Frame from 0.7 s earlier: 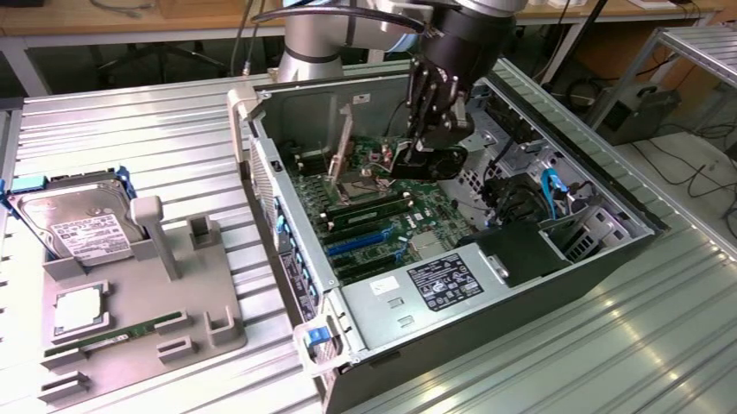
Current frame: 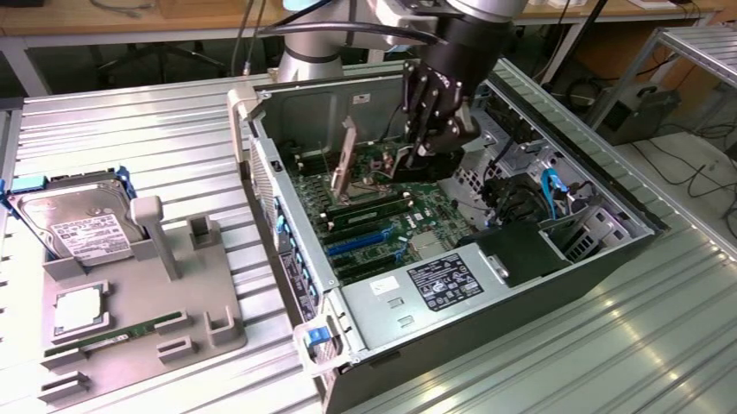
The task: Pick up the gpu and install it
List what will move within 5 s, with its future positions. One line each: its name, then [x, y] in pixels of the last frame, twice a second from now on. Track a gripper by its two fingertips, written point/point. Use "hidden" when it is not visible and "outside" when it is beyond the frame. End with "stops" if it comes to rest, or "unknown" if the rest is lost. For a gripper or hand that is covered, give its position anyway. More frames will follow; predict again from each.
graphics card with black cooler: [401, 167] [398, 171] [391, 176] [381, 181] [378, 185] [375, 190] [372, 195] [368, 200] [367, 204] [365, 208] [364, 212]
gripper: [409, 156]/[415, 165] [408, 159]/[414, 168] [400, 163]/[406, 172] [389, 168]/[395, 178] [382, 172]/[388, 182] [380, 176]/[386, 186] [378, 182]/[384, 192] [375, 191]/[381, 201] [374, 198]/[380, 207] [375, 204]/[380, 213] [373, 206]/[379, 215]

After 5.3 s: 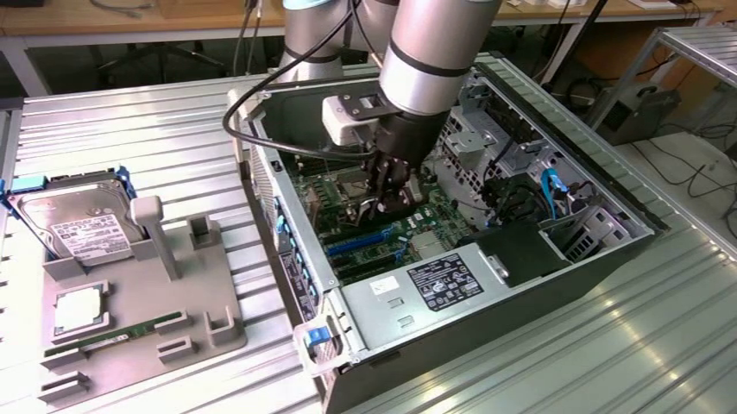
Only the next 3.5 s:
graphics card with black cooler: [363, 214] [361, 218] [359, 223] [357, 227] stops
gripper: [372, 206]/[378, 215] [369, 211]/[374, 220] [367, 215]/[372, 225] [366, 219]/[371, 229] stops

